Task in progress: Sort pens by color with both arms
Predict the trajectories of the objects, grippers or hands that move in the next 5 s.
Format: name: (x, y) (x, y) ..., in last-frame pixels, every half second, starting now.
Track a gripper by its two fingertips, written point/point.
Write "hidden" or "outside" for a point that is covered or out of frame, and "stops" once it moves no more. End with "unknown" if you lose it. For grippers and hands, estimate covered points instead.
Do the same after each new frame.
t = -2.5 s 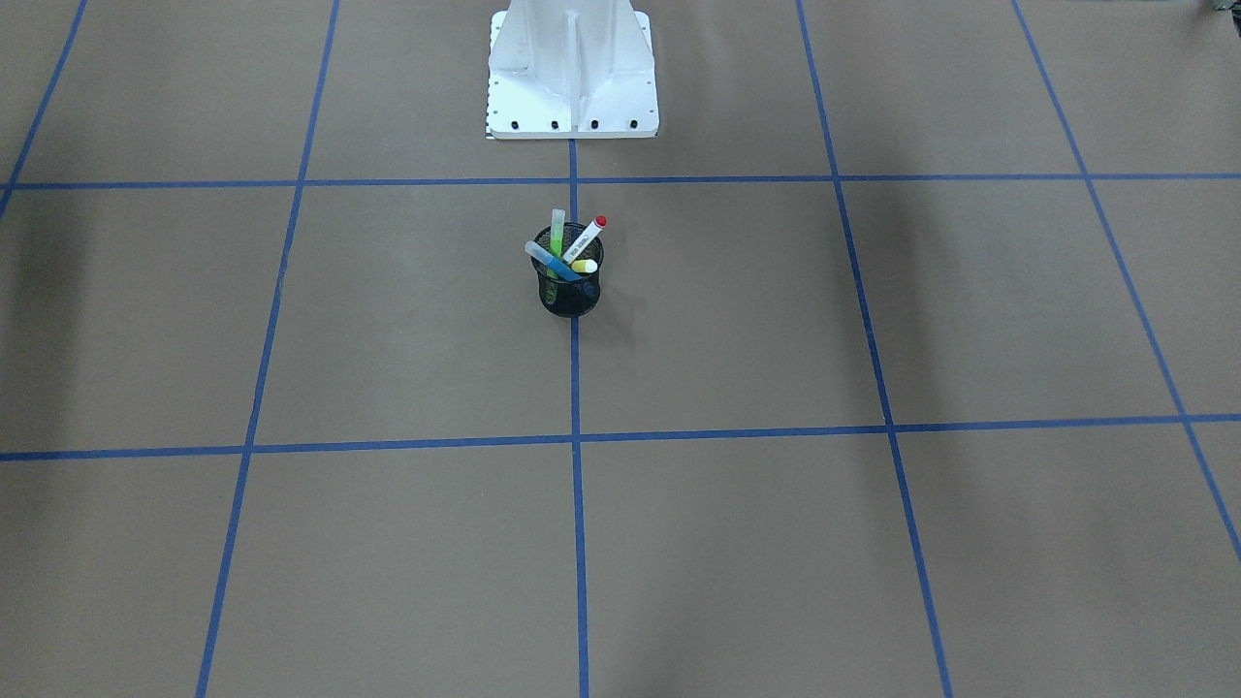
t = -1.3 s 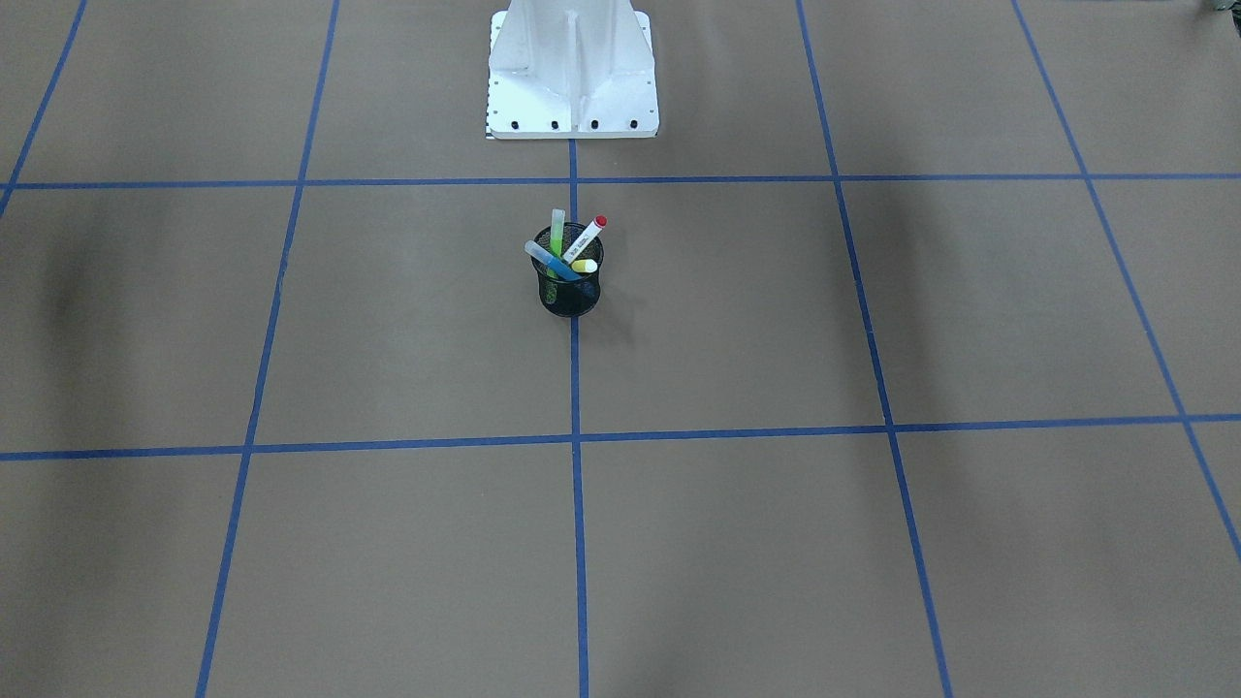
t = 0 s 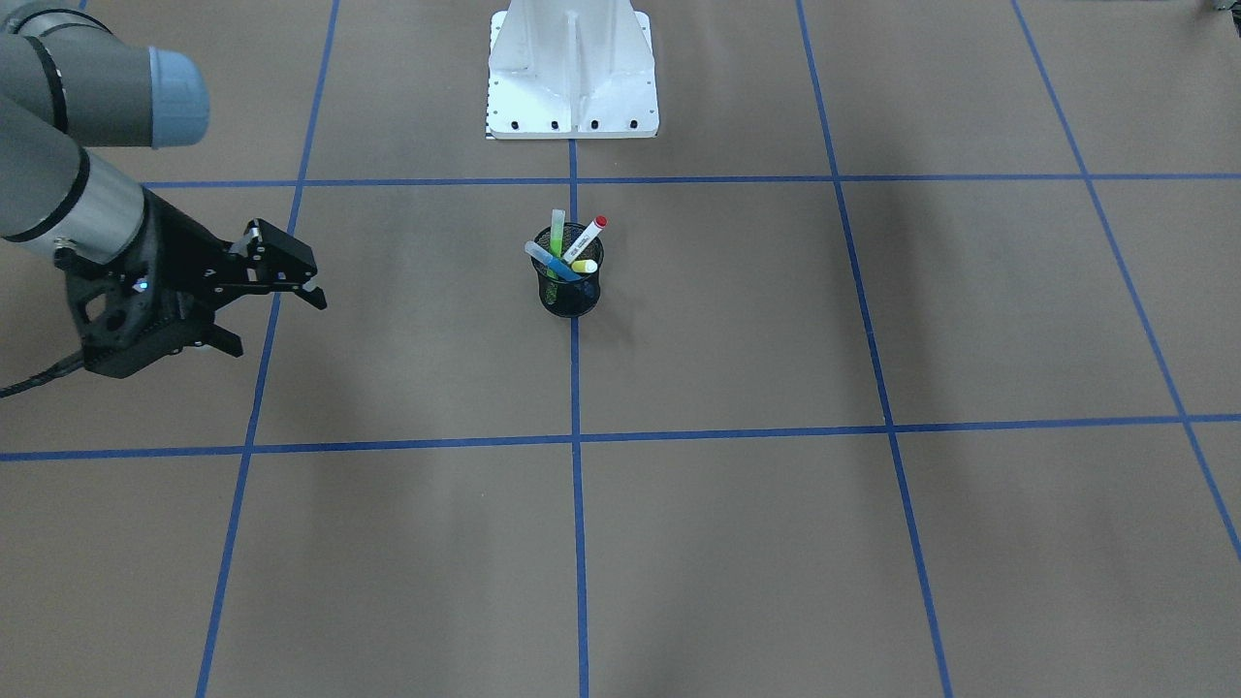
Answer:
robot's right gripper: (316, 306)/(238, 350) (407, 308)/(339, 348) (492, 298)/(427, 334) (540, 275)/(478, 310) (561, 251)/(503, 281) (559, 247)/(508, 273) (555, 244)/(512, 266) (545, 242)/(510, 260) (547, 234)/(514, 251) stops

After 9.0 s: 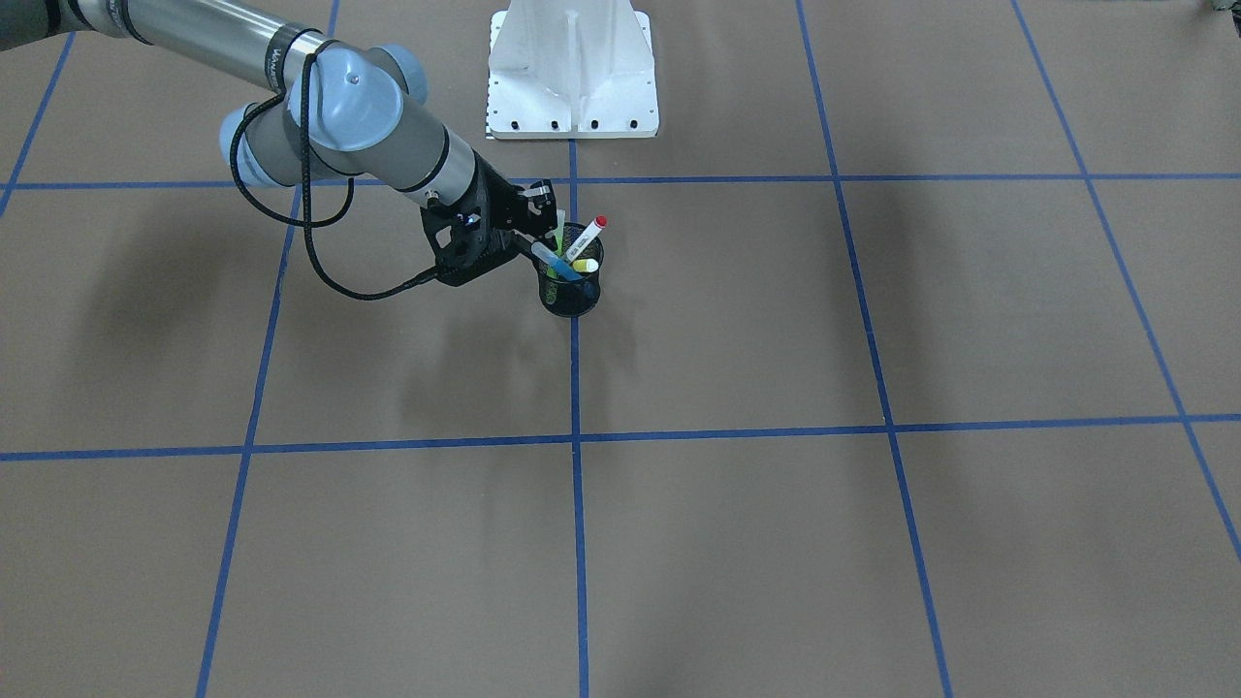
blue pen: (556, 266) (557, 266) (558, 266) (561, 260) (539, 260) (516, 277) (504, 323) (493, 369) (496, 392) (500, 416) (501, 430)
robot's right gripper: (555, 247)/(535, 258) (552, 253)/(539, 259) (552, 253)/(542, 258) (550, 242)/(539, 248) (520, 236)/(510, 242) (493, 247)/(481, 253) (478, 284)/(466, 289) (482, 343)/(468, 345) (493, 384)/(479, 385) (499, 392)/(485, 393) (507, 396)/(491, 397)

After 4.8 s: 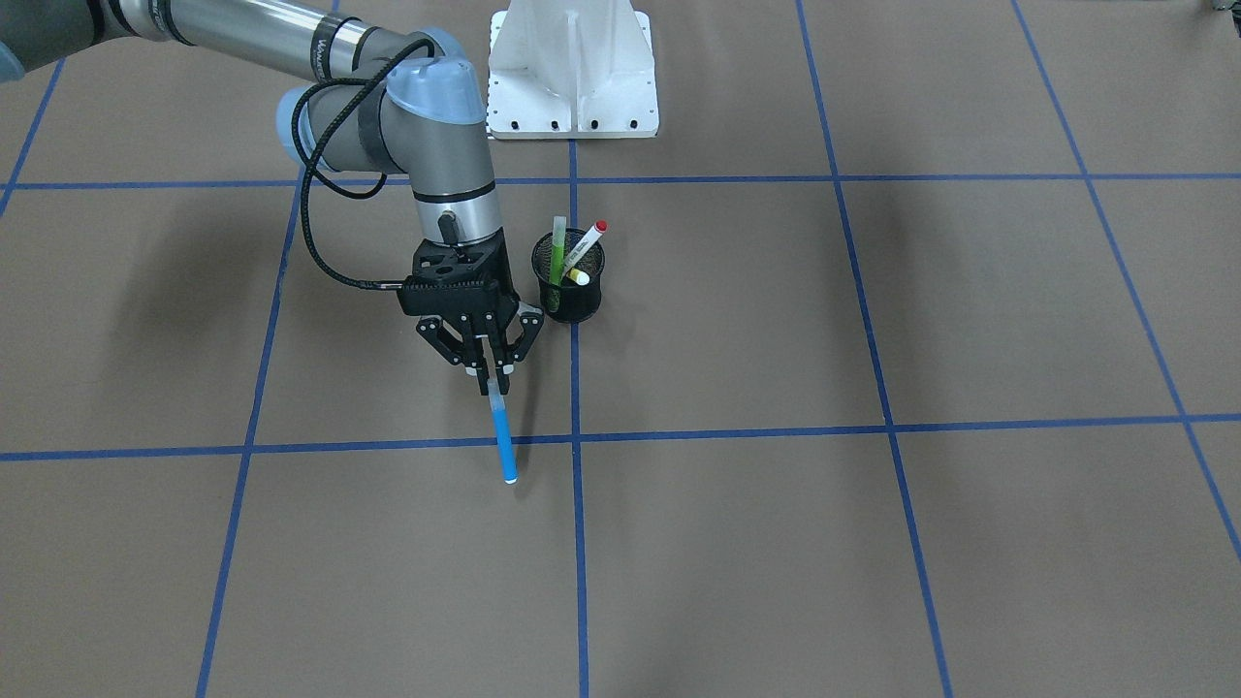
robot's left gripper: outside outside (1161, 278)/(1093, 252) (1001, 273)/(935, 246) (850, 281)/(781, 258) (726, 251)/(656, 229) (669, 229)/(604, 206) (644, 260)/(586, 238) (634, 254)/(580, 234) (622, 243)/(576, 225) (616, 242)/(577, 228)
robot's right gripper: (502, 395)/(488, 395) (513, 395)/(491, 397) (527, 384)/(485, 388) (492, 381)/(432, 389) (429, 387)/(366, 397) (418, 387)/(349, 398) (410, 386)/(341, 397) (403, 388)/(333, 399) stops

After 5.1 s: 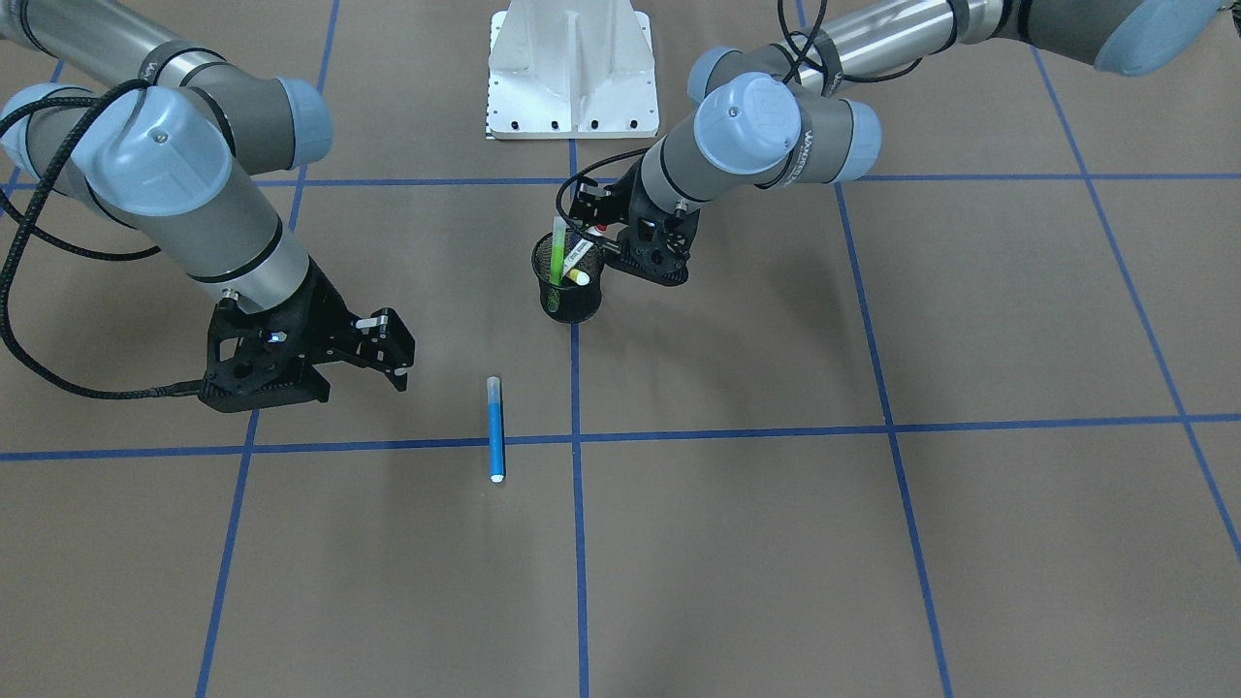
white marker with red cap: (572, 260) (572, 260) (572, 260) (572, 260) (574, 262) (569, 241) (577, 238) (599, 259) (583, 312) (565, 360) (545, 405)
robot's left gripper: (614, 242)/(577, 229) (605, 241)/(576, 230) (602, 241)/(580, 233) (598, 239)/(583, 234) (594, 235)/(582, 231) (590, 207)/(577, 202) (611, 197)/(599, 190) (629, 221)/(615, 215) (605, 273)/(590, 270) (573, 333)/(558, 333) (552, 372)/(537, 373)
robot's right gripper: (403, 387)/(331, 398) (403, 387)/(331, 398) (404, 386)/(332, 397) (404, 387)/(331, 398) (402, 388)/(329, 399) (401, 389)/(329, 399) (401, 389)/(329, 399) (402, 389)/(329, 399) (397, 389)/(324, 399) (380, 390)/(300, 398) (373, 390)/(288, 398)

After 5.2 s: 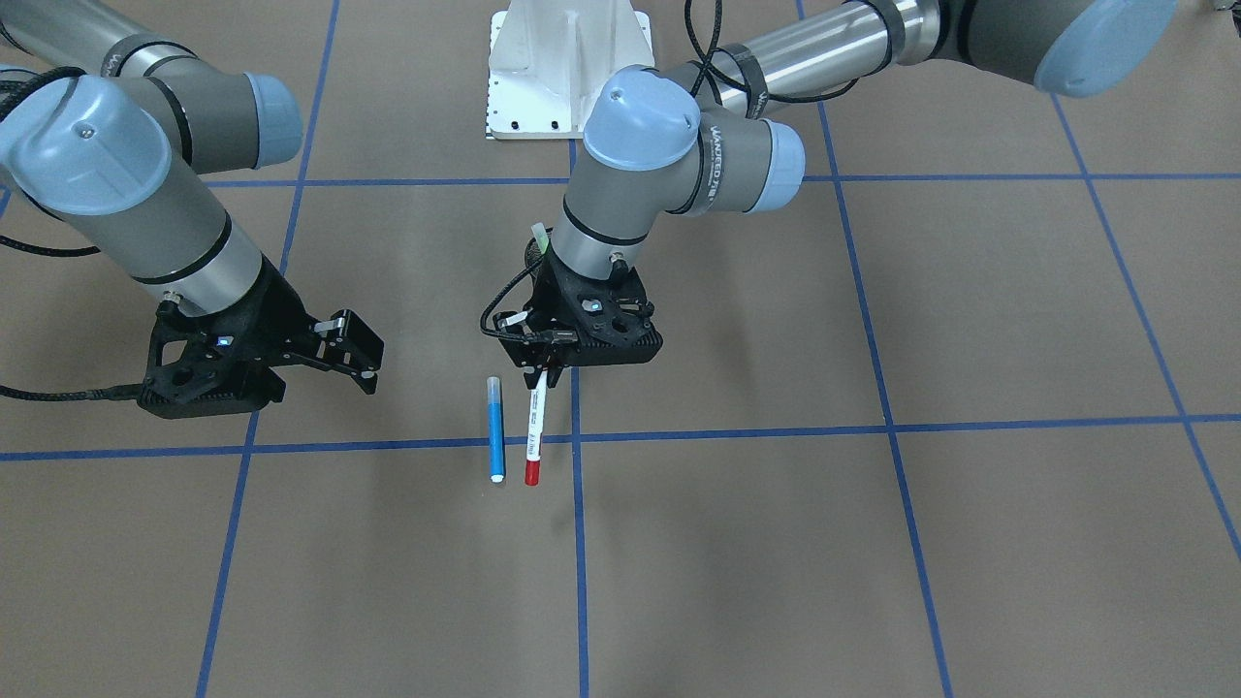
robot's left gripper: (546, 383)/(531, 384) (554, 405)/(539, 406) (552, 406)/(536, 406) (546, 394)/(531, 394) (548, 388)/(521, 387) (587, 374)/(560, 371) (686, 364)/(661, 358) (751, 367)/(726, 360) (794, 366)/(769, 359) stops
robot's right gripper: (372, 389)/(287, 397) (371, 387)/(286, 395) (371, 387)/(286, 395) (372, 387)/(287, 395) (376, 385)/(291, 394) (398, 383)/(313, 392) (458, 357)/(375, 373) (534, 285)/(459, 311) (575, 242)/(507, 267) (575, 224)/(515, 245) (566, 233)/(513, 249)

